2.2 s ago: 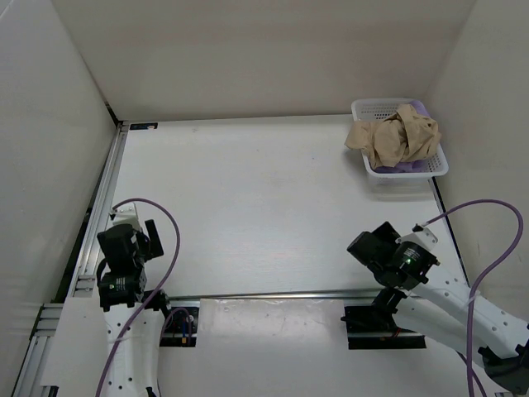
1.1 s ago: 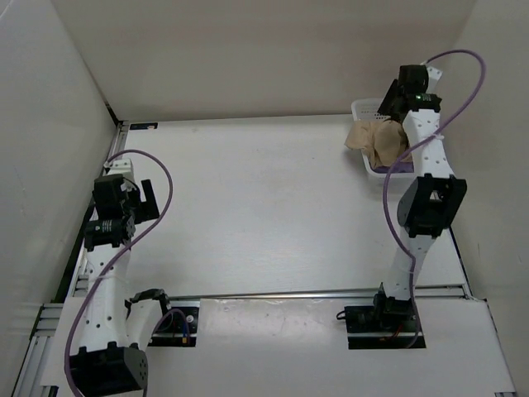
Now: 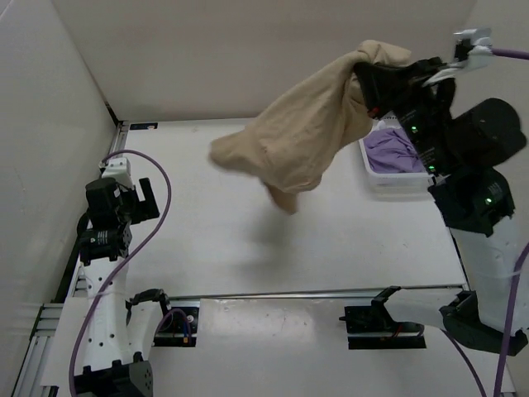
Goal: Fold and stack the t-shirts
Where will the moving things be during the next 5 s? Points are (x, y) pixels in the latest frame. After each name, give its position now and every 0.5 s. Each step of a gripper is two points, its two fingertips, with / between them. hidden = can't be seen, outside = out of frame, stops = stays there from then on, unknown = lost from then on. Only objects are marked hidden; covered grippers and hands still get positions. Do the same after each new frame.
tan t-shirt: (308, 128) (225, 228) (221, 229) (226, 228) (244, 224) (269, 218) (273, 216) (289, 203) (298, 201) stops
robot's left gripper: (121, 207)/(152, 201) (124, 194)/(153, 189) (137, 247)/(165, 242) (130, 256)/(158, 250) (142, 244)/(170, 243) (200, 233)/(222, 242) (208, 247)/(209, 247) (185, 196)/(198, 200) (180, 235)/(203, 242) (215, 169)/(233, 173) (215, 179)/(227, 181)
robot's right gripper: (354, 62)/(354, 62) (285, 149)/(311, 156) (275, 240)/(299, 234) (267, 256)/(267, 256) (331, 196)/(331, 196) (351, 196)/(351, 196) (359, 188)/(359, 188) (387, 150)/(387, 150) (371, 191)/(371, 191) (367, 201)/(367, 201) (368, 202)/(368, 202)

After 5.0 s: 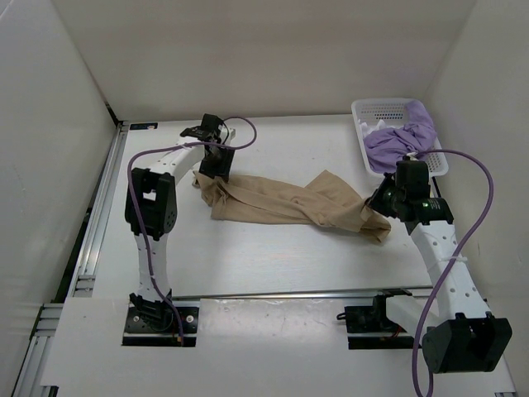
tan t-shirt: (294, 203) (294, 190) (292, 177) (282, 188) (266, 224) (262, 216) (259, 214) stops
robot's left gripper: (215, 178)/(228, 181) (220, 180)/(220, 180) (150, 137)/(150, 137) (90, 113)/(90, 113) (163, 150)/(163, 150) (168, 169)/(168, 169) (158, 174)/(158, 174) (156, 187)/(159, 187) (146, 173)/(168, 173) (156, 182)/(178, 184) (152, 198)/(173, 200)
robot's right gripper: (368, 202)/(368, 202) (370, 197)/(370, 197) (427, 143)/(427, 143) (469, 105)/(469, 105) (349, 125)/(349, 125) (331, 165)/(331, 165) (326, 167)/(326, 167) (323, 176)/(323, 176) (320, 160)/(320, 160) (317, 149)/(327, 160) (309, 159)/(314, 161)

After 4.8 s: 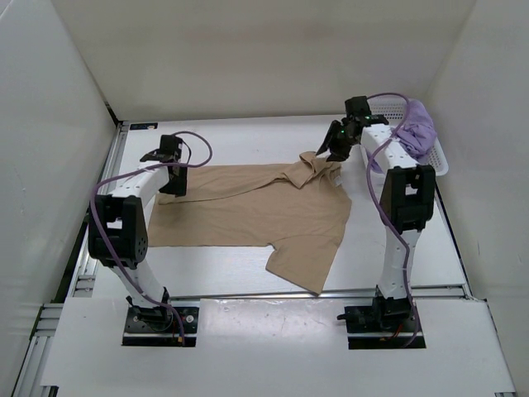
robot's left gripper: (153, 193)/(175, 195) (146, 200)/(167, 201) (147, 202)/(168, 203) (145, 206)/(167, 206) (145, 207)/(166, 207) (144, 205)/(165, 205) (231, 159)/(251, 167) (290, 185)/(305, 196) (296, 185)/(298, 187) (295, 183)/(309, 193) (301, 187)/(302, 187)
robot's right gripper: (317, 155)/(325, 160) (304, 160)/(311, 162) (301, 161)/(311, 161) (297, 150)/(309, 147) (301, 159)/(305, 159) (302, 150)/(302, 150) (328, 162)/(328, 162) (328, 159)/(328, 159) (328, 159)/(328, 159) (330, 161)/(330, 161) (332, 161)/(332, 161)

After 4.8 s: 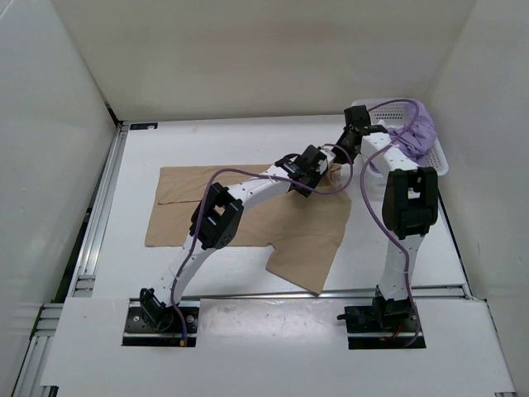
robot's left gripper: (299, 185)/(306, 190) (299, 189)/(299, 189) (283, 188)/(283, 188) (281, 205)/(281, 205) (270, 206)/(284, 217) (174, 184)/(193, 186) (153, 200)/(167, 198) (162, 199)/(163, 198) (163, 198)/(163, 198) (162, 198)/(162, 198) (157, 197)/(157, 197)
robot's right gripper: (332, 161)/(332, 161) (331, 161)/(331, 161) (328, 179)/(328, 179) (328, 203)/(328, 203) (331, 206)/(338, 210) (323, 208)/(331, 212) (319, 214)/(326, 217) (320, 214)/(324, 216) (322, 215)/(331, 219) (325, 217)/(330, 219) (330, 216)/(330, 216)

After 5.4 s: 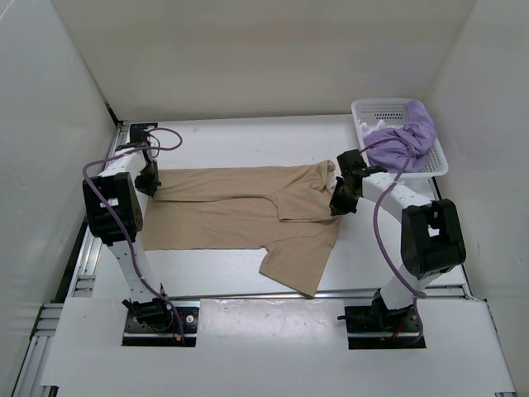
tan t-shirt: (251, 218) (250, 218) (250, 218) (250, 218) (250, 218) (250, 218) (247, 207) (243, 195) stops
robot's left gripper: (150, 195)/(150, 195) (146, 190)/(146, 190) (143, 197)/(149, 196) (121, 207)/(144, 202) (127, 250)/(149, 243) (144, 242)/(144, 242) (139, 224)/(139, 224) (142, 202)/(142, 202) (141, 192)/(148, 189) (131, 188)/(148, 182) (136, 177)/(150, 175)
robot's right gripper: (333, 213)/(333, 213) (334, 209)/(334, 209) (332, 214)/(335, 215) (327, 229)/(344, 235) (306, 269)/(321, 272) (303, 280)/(303, 280) (315, 226)/(315, 226) (317, 180)/(317, 180) (315, 176)/(317, 177) (319, 181)/(326, 184) (327, 204)/(333, 206)

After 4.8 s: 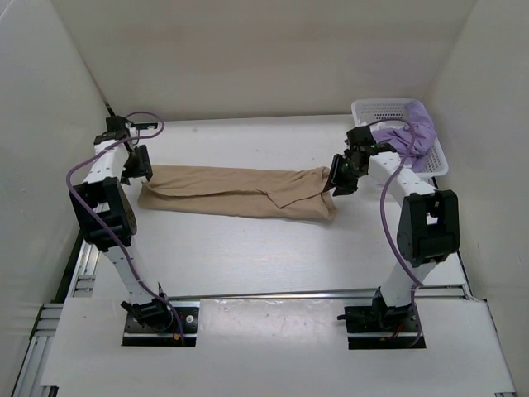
tan t-shirt: (241, 192) (241, 192) (241, 192) (241, 192) (241, 192) (241, 192) (239, 190) (239, 190) (239, 192) (241, 200) (244, 213)
robot's left gripper: (131, 183)/(148, 179) (160, 192)/(162, 191) (171, 188)/(175, 188) (172, 181)/(181, 181) (188, 200)/(192, 200) (187, 196)/(194, 197) (172, 183)/(189, 184) (133, 186)/(154, 182) (138, 208)/(151, 204) (146, 210)/(146, 210) (130, 249)/(152, 243)
robot's right gripper: (325, 191)/(333, 194) (327, 206)/(334, 209) (326, 206)/(333, 209) (326, 206)/(333, 209) (327, 209)/(333, 212) (328, 212)/(335, 215) (329, 216)/(336, 219) (324, 209)/(340, 216) (319, 218)/(321, 219) (325, 226)/(325, 226) (329, 231)/(339, 236)

